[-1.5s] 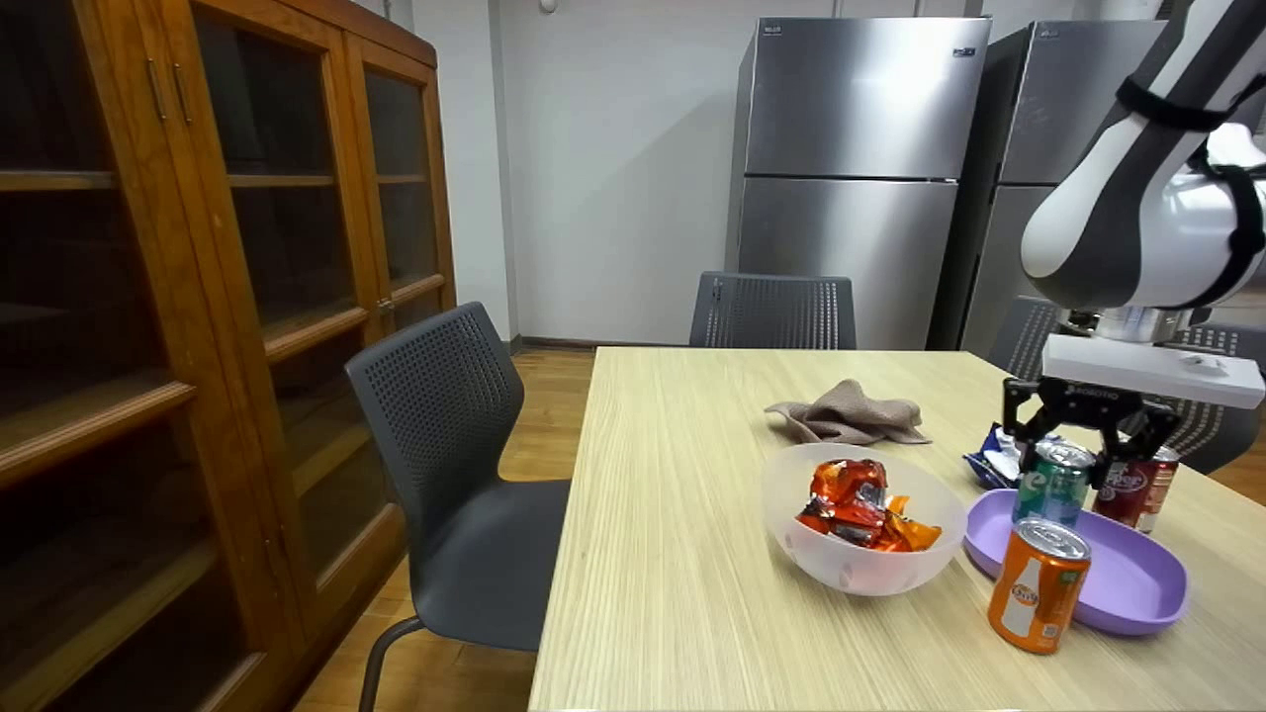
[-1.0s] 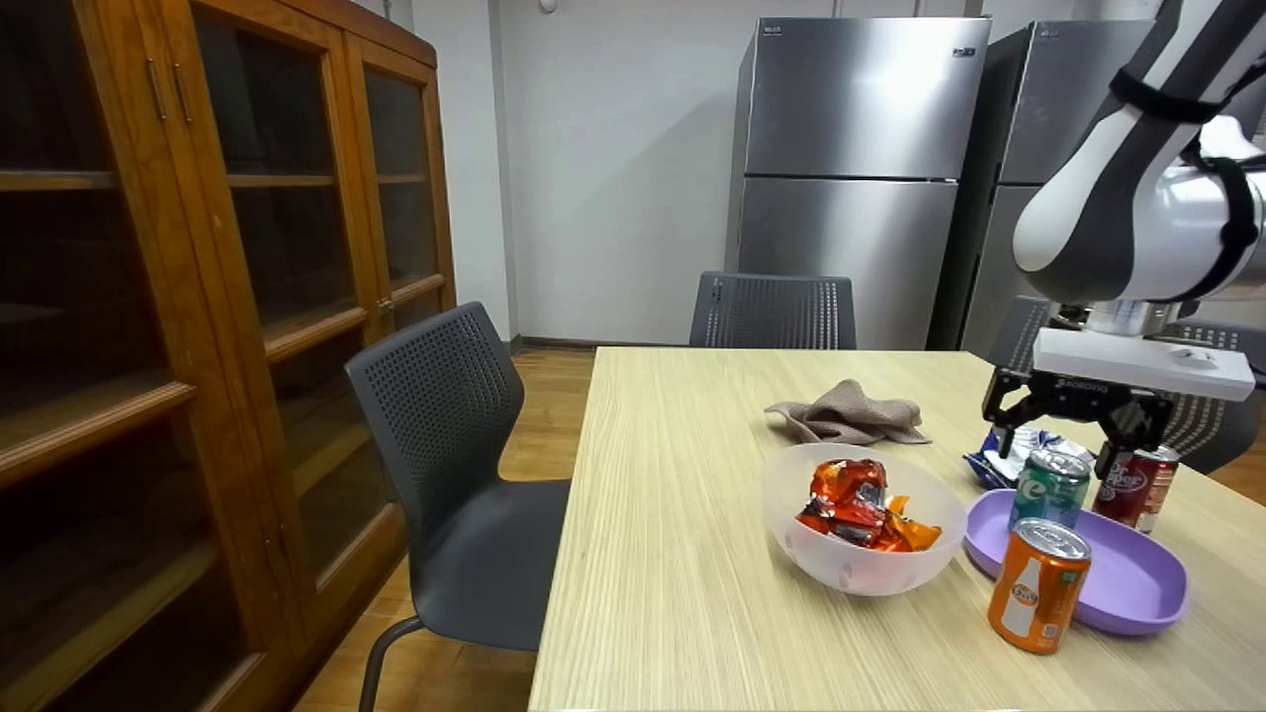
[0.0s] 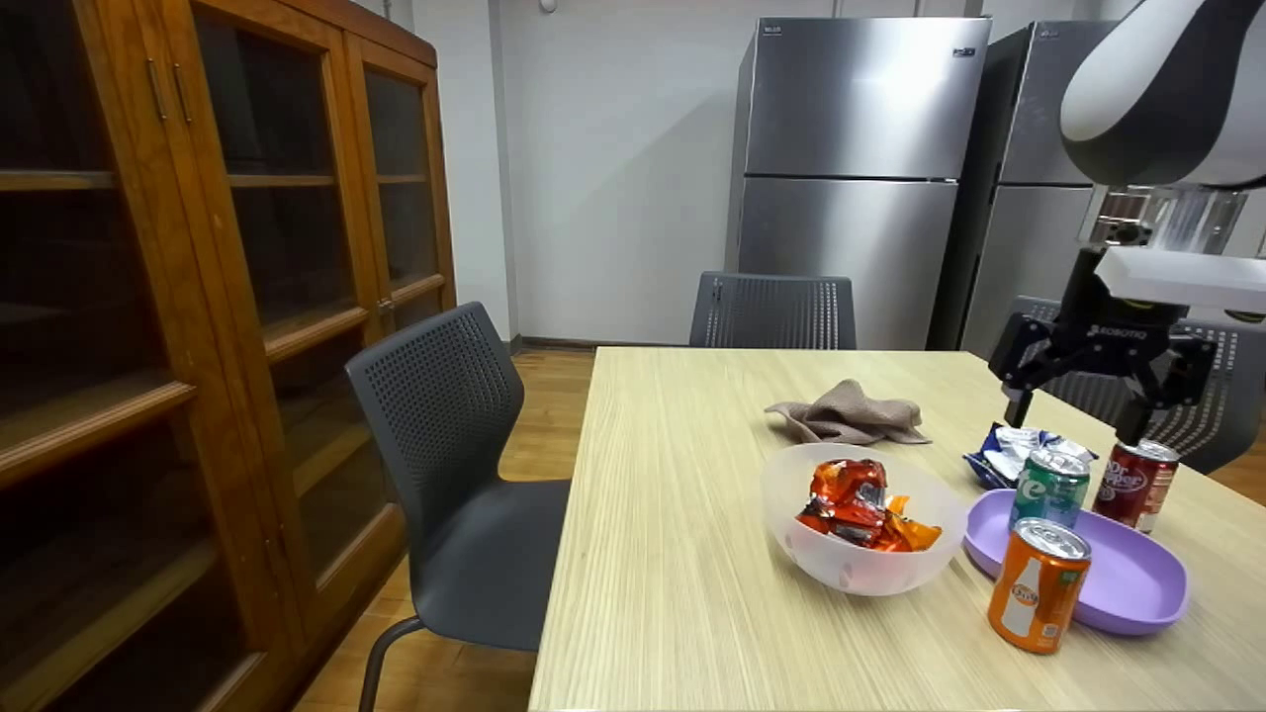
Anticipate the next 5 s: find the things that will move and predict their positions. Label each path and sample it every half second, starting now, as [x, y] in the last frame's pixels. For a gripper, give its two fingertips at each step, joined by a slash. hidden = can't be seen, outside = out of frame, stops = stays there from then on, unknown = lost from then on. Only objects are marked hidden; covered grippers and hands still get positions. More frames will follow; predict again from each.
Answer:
orange soda can: [1038, 585] [1038, 585] [1038, 585] [1038, 585] [1038, 585] [1038, 585] [1031, 572] [1023, 547] [1038, 527] [1052, 507] [1056, 498]
gripper: [1120, 438]/[1018, 426] [1151, 470]/[1050, 470] [1148, 495]/[1057, 511] [1120, 515]/[1036, 533] [1111, 544]/[1028, 563] [1087, 562]/[1026, 576] [1074, 557]/[1020, 568] [1059, 516]/[1007, 526] [1077, 475]/[1024, 481] [1102, 474]/[1044, 477] [1103, 482]/[1041, 481]

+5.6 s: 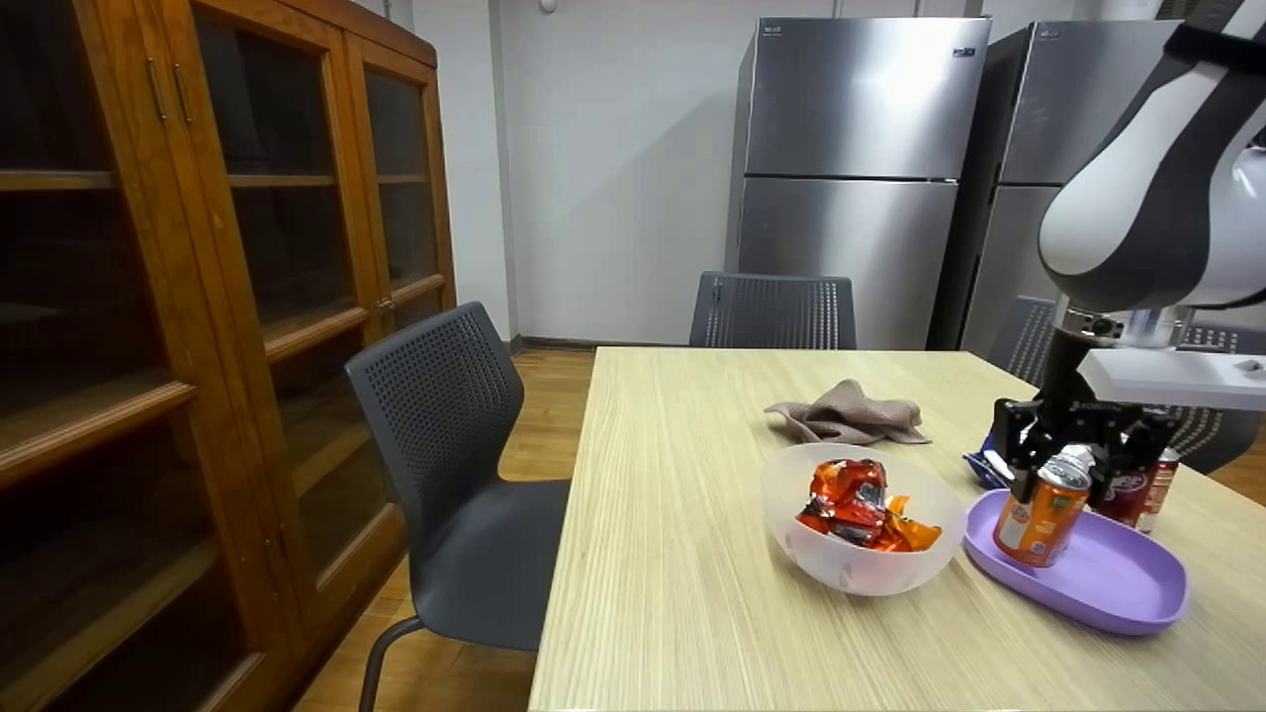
gripper: [1085, 501]/[1024, 499] [1079, 510]/[1018, 509] [1097, 489]/[1005, 486] [1139, 446]/[1041, 439] [1202, 440]/[1093, 427] [1225, 434]/[1112, 416] [1211, 438]/[1104, 417] [1195, 450]/[1095, 427] [1189, 467]/[1091, 443] [1191, 476]/[1093, 452] [1175, 479]/[1110, 462]

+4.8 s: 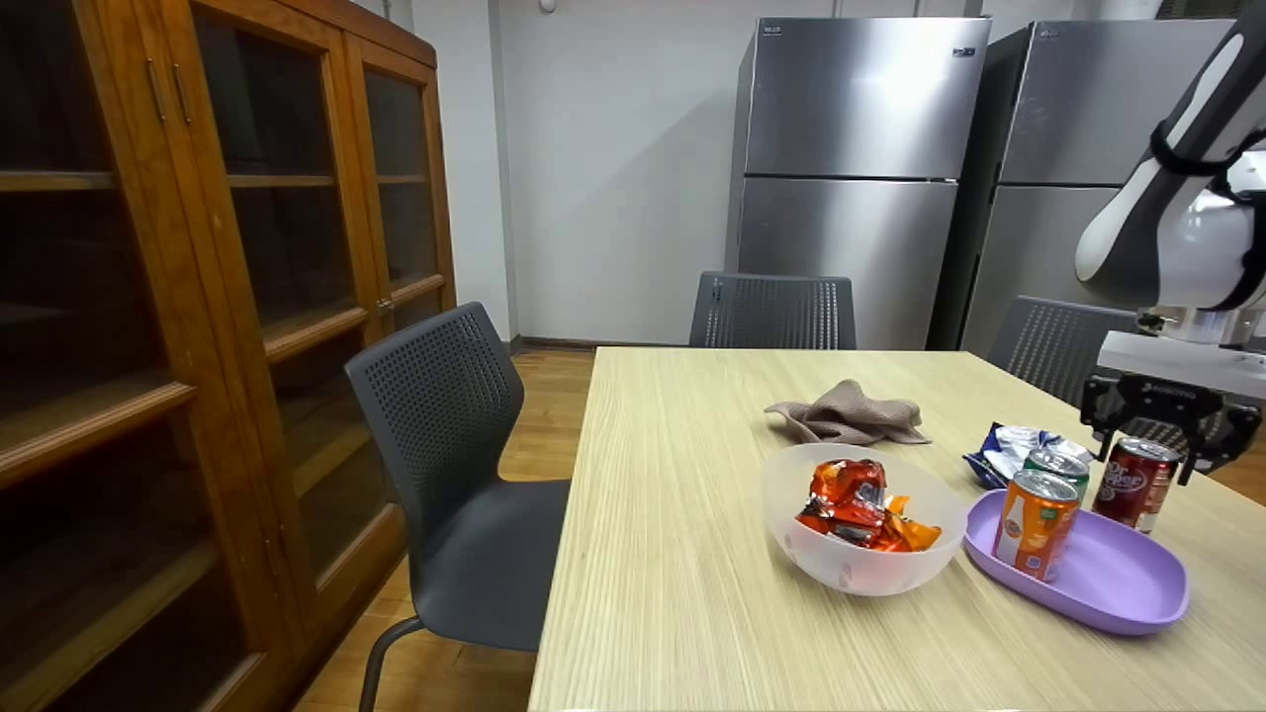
dark red Dr Pepper can: [1133, 487] [1134, 484] [1147, 469] [1175, 481] [1175, 495] [1159, 503] [1148, 515] [1141, 525] [1131, 529] stops
gripper: [1182, 479]/[1106, 460] [1175, 477]/[1110, 460] [1191, 462]/[1122, 444] [1231, 475]/[1152, 454] [1231, 487]/[1148, 466] [1206, 489]/[1125, 469] [1196, 502]/[1116, 482] [1192, 518]/[1112, 497] [1180, 519]/[1102, 498] [1171, 528]/[1095, 507] [1169, 528]/[1093, 507]

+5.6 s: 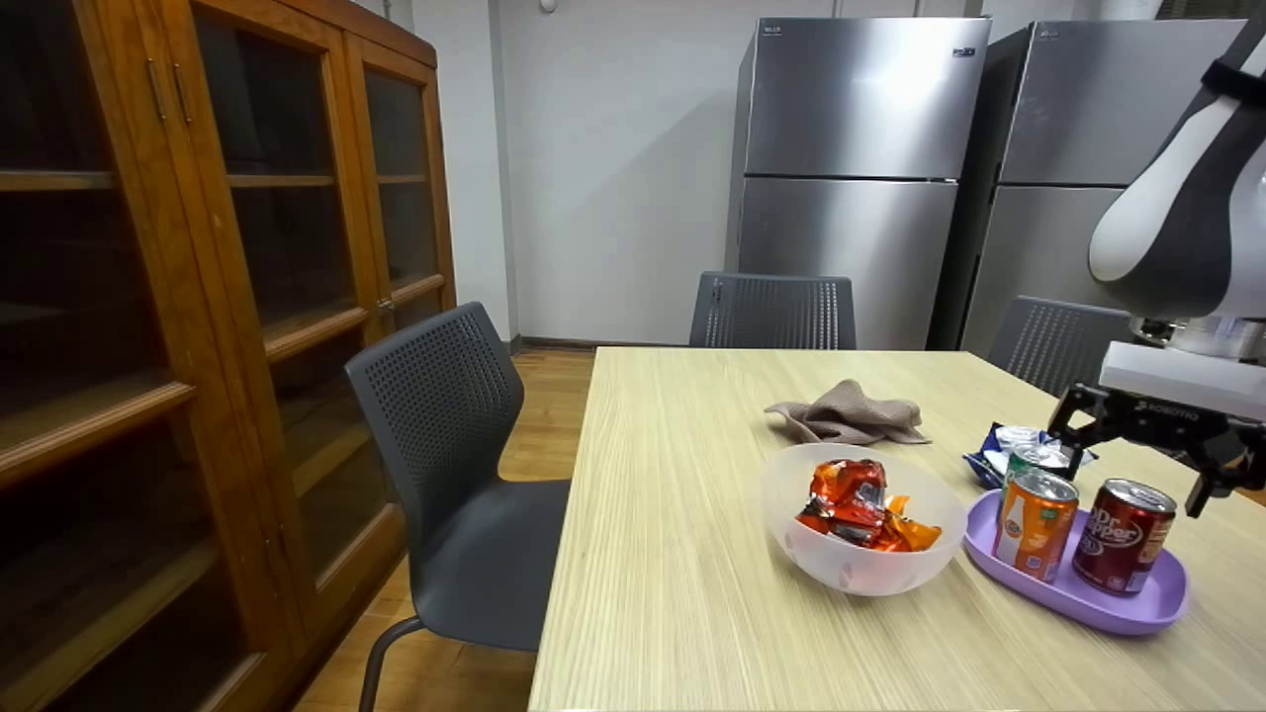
blue and white snack bag: [1027, 459] [1027, 459] [1027, 459] [1027, 459] [1027, 459] [1027, 459] [1027, 459] [1026, 459] [1023, 458] [1017, 448] [1006, 412]
gripper: [1186, 509]/[1074, 479] [1189, 467]/[1078, 437] [1196, 439]/[1087, 410] [1161, 417]/[1064, 390] [1112, 422]/[1028, 396] [1073, 439]/[996, 416] [1064, 458]/[988, 435] [1059, 463]/[992, 443] [1035, 461]/[1011, 454] [1023, 448]/[1023, 448] [1020, 405]/[1020, 405]

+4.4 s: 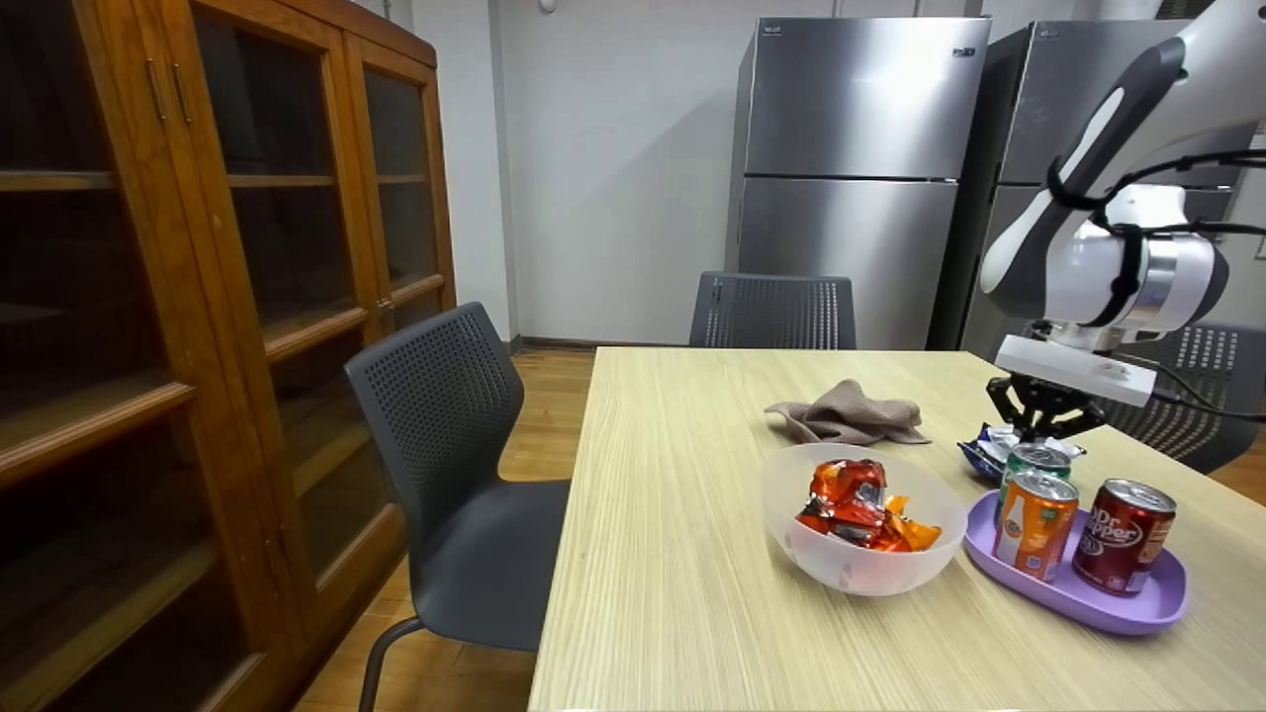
blue and white snack bag: [1019, 455] [1008, 419] [994, 387] [955, 384] [916, 382] [882, 401] [878, 427] [880, 446] [882, 463] [890, 471] [888, 473]
gripper: [1023, 453]/[1023, 453] [1023, 413]/[1022, 413] [1003, 383]/[1002, 383] [963, 368]/[962, 367] [921, 375]/[920, 375] [885, 391]/[884, 391] [884, 421]/[883, 421] [885, 439]/[884, 439] [889, 457]/[888, 457] [895, 464]/[894, 464] [913, 469]/[884, 468]

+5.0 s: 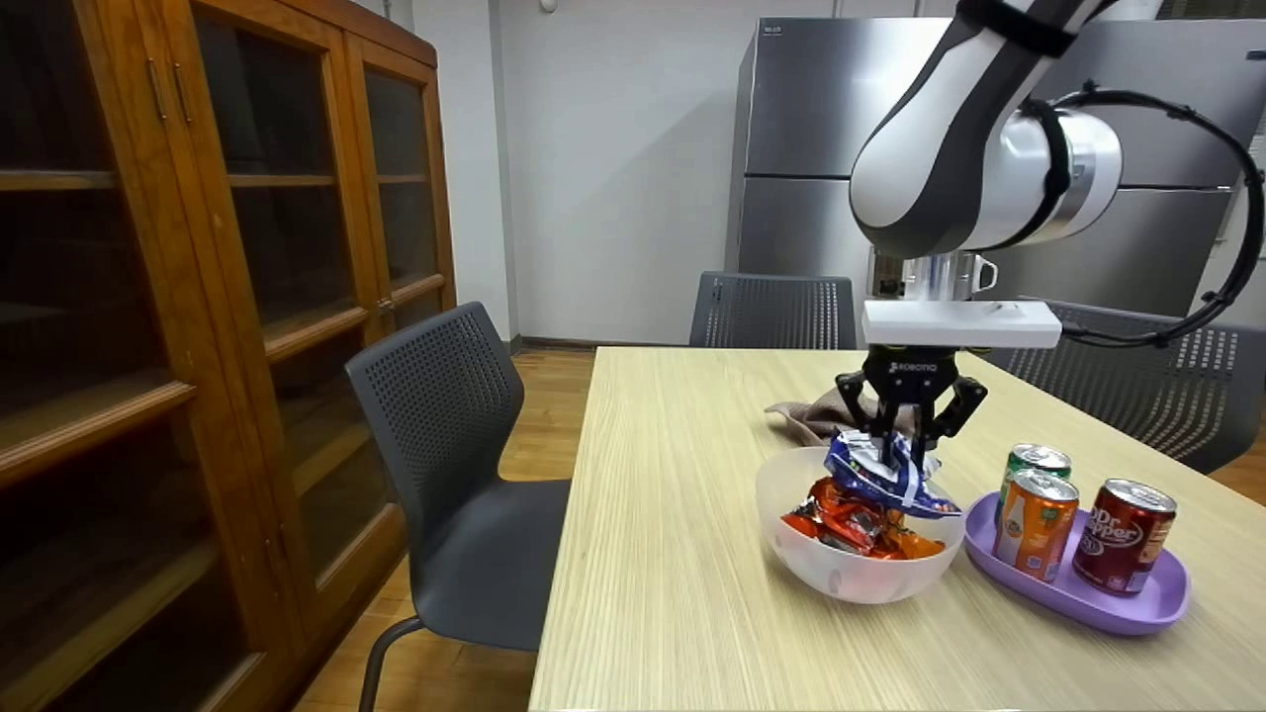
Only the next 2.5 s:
gripper: [913, 469]/[884, 468] [938, 453]/[862, 452] [943, 423]/[858, 423] [942, 390]/[857, 390] [950, 368]/[865, 367] [952, 368]/[866, 367]

